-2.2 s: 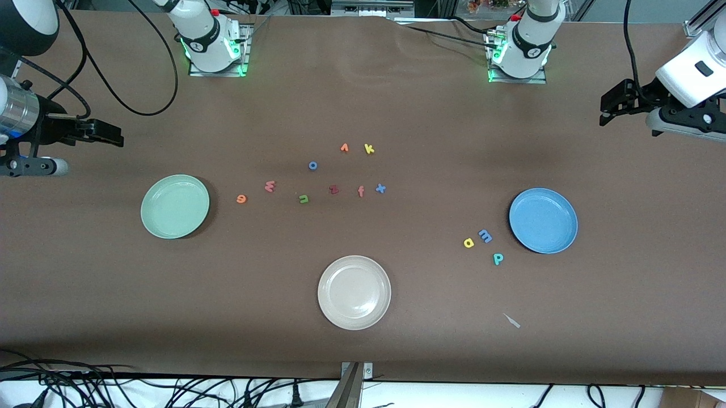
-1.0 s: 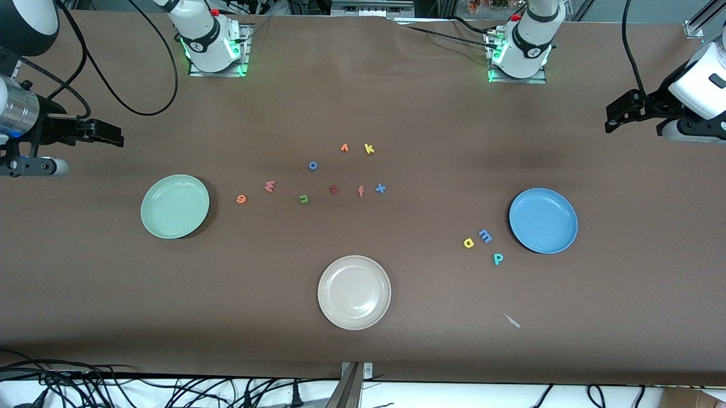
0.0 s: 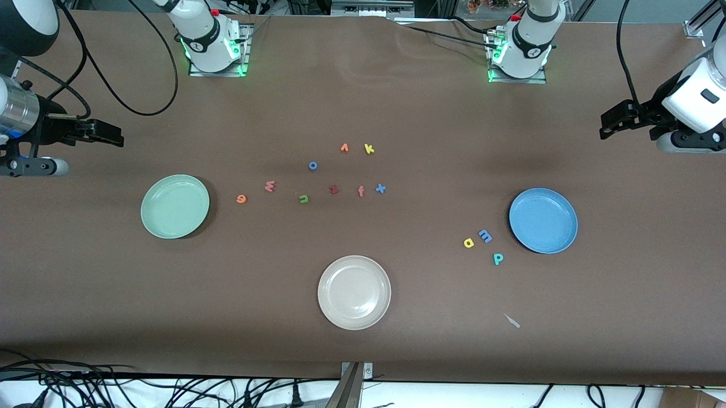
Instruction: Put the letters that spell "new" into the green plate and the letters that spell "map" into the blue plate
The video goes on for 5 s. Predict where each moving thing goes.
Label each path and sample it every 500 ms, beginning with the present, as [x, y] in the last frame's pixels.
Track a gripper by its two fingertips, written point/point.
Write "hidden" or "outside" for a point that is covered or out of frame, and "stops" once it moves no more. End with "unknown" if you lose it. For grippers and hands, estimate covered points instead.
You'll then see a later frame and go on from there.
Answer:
robot's left gripper: [603, 134]/[649, 135] [601, 135]/[649, 136] [592, 146]/[639, 147] [548, 183]/[587, 186] [529, 204]/[565, 209] [487, 222]/[518, 230] [480, 227]/[510, 235] [479, 232]/[508, 240] [475, 233]/[504, 241] stops
robot's right gripper: [77, 142]/[121, 143] [77, 142]/[121, 143] [83, 145]/[126, 145] [106, 149]/[146, 149] [148, 156]/[187, 157] [177, 167]/[213, 169] [217, 174]/[250, 179] [230, 178]/[261, 183] [247, 177]/[276, 184] [254, 184]/[282, 191] [257, 187]/[284, 193]

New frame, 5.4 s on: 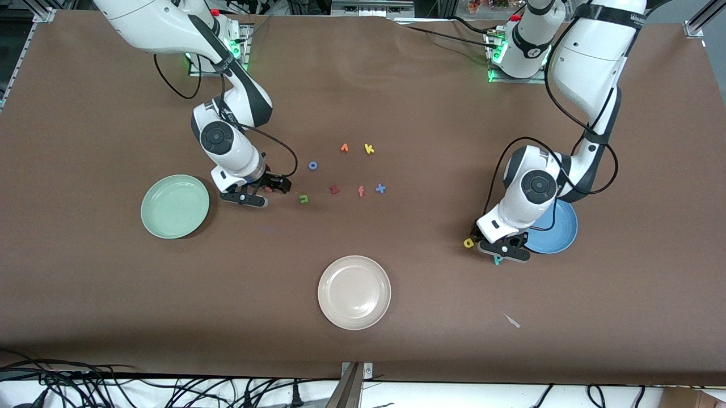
pink letter w: [270, 186] [270, 186] hidden hidden hidden hidden hidden hidden hidden [179, 215] [179, 215]
robot's left gripper: [478, 238]/[503, 245] [479, 239]/[502, 245] [467, 232]/[493, 241] [473, 231]/[499, 242] [476, 232]/[499, 242] [478, 234]/[498, 242] [481, 235]/[496, 241] [485, 237]/[499, 242] [494, 233]/[508, 238] [536, 228]/[553, 233] [519, 228]/[546, 238]
robot's right gripper: [258, 186]/[284, 191] [256, 187]/[279, 191] [261, 187]/[276, 190] [265, 188]/[272, 190] [231, 193]/[240, 194] [169, 206]/[178, 205] [166, 213]/[182, 213] [181, 210]/[212, 214] [214, 205]/[242, 212] [227, 198]/[254, 203] [229, 198]/[253, 203]

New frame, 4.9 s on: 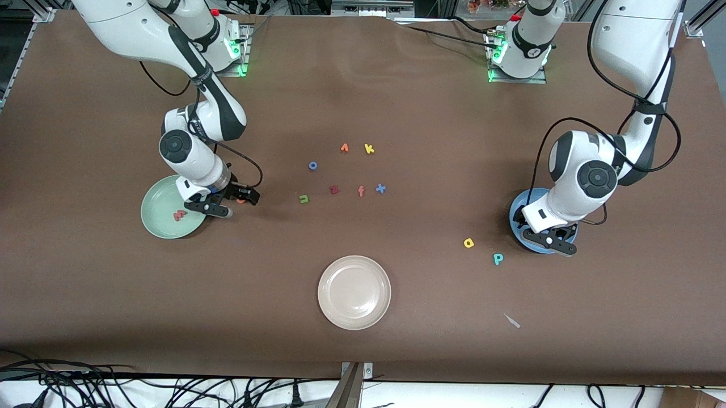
orange letter e: [242, 198] hidden hidden hidden hidden hidden hidden [188, 203] stops
teal letter p: [498, 258] [498, 258] hidden hidden hidden hidden [532, 210] hidden hidden hidden hidden
robot's left gripper: [521, 225]/[548, 235] [494, 246]/[520, 255] [480, 249]/[505, 258] [485, 253]/[499, 258] [492, 256]/[501, 259] [519, 236]/[529, 239] [531, 204]/[551, 209] [476, 217]/[500, 226] [465, 236]/[486, 243] [462, 239]/[482, 246] [465, 242]/[483, 248]
robot's right gripper: [230, 197]/[254, 203] [232, 199]/[251, 203] [237, 201]/[245, 203] [233, 201]/[241, 203] [187, 206]/[197, 207] [172, 209]/[195, 211] [220, 200]/[250, 206] [263, 193]/[292, 200] [283, 197]/[312, 202] [285, 199]/[313, 200] [290, 199]/[315, 200]

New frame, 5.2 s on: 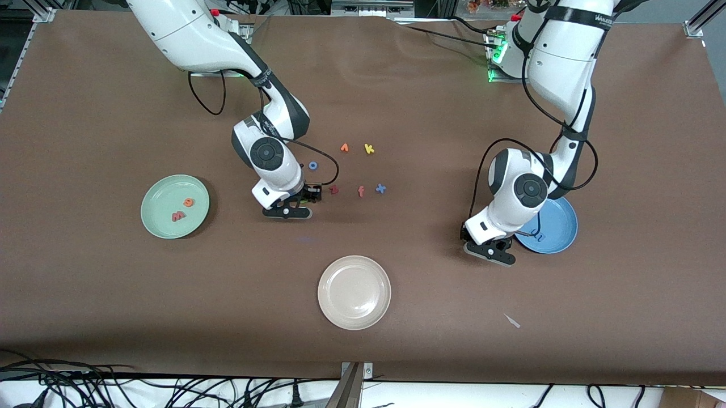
robot's left gripper: [466, 243]/[482, 248] [470, 245]/[479, 248] [490, 248]/[499, 251] [529, 226]/[539, 228] [544, 205]/[572, 211] [607, 162]/[648, 172] [634, 129]/[679, 136] [622, 129]/[668, 135] stops
robot's right gripper: [292, 199]/[314, 200] [297, 200]/[313, 200] [299, 200]/[310, 201] [299, 202]/[308, 202] [257, 211]/[267, 211] [189, 213]/[200, 212] [167, 210]/[187, 210] [179, 199]/[214, 195] [169, 185]/[207, 181] [123, 153]/[166, 152] [77, 140]/[121, 141]

